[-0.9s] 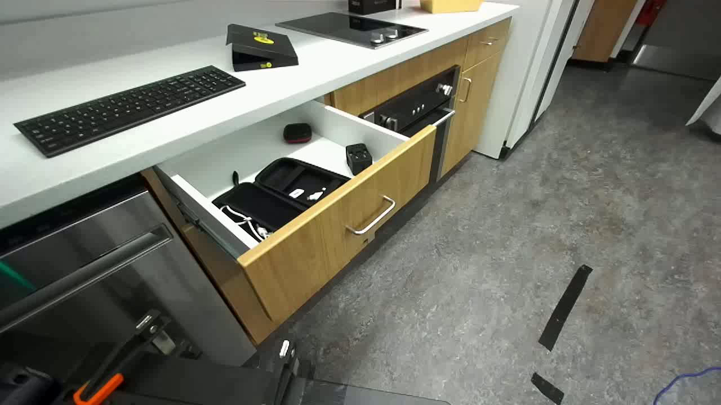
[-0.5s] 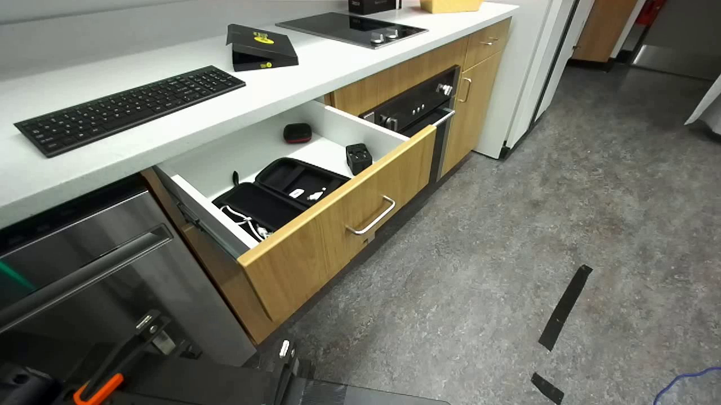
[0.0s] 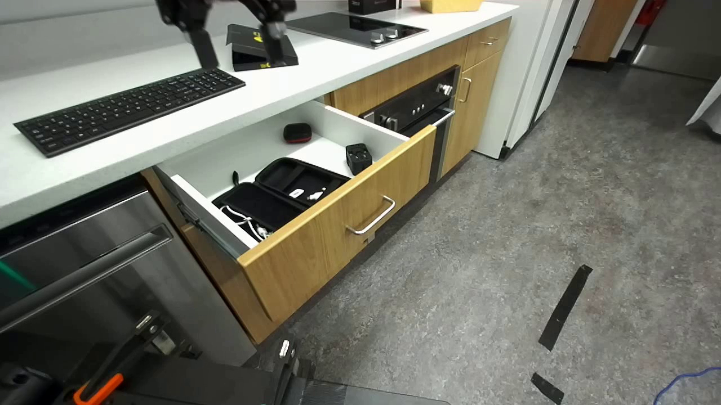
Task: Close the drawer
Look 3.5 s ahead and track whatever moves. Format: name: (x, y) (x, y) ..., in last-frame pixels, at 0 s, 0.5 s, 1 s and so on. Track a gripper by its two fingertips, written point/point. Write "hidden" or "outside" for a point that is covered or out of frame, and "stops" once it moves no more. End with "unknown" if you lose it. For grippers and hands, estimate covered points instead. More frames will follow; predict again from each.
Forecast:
wooden drawer with metal handle: (309, 202) (309, 202) (309, 202) (309, 202) (297, 196) (275, 184) (247, 169) (227, 156)
black robot gripper: (211, 69)/(277, 63) (312, 153)/(367, 155) (353, 175)/(401, 181) (389, 192)/(431, 202) (392, 198)/(428, 210) (366, 193)/(396, 206) (325, 179)/(352, 192) (287, 169)/(316, 179)

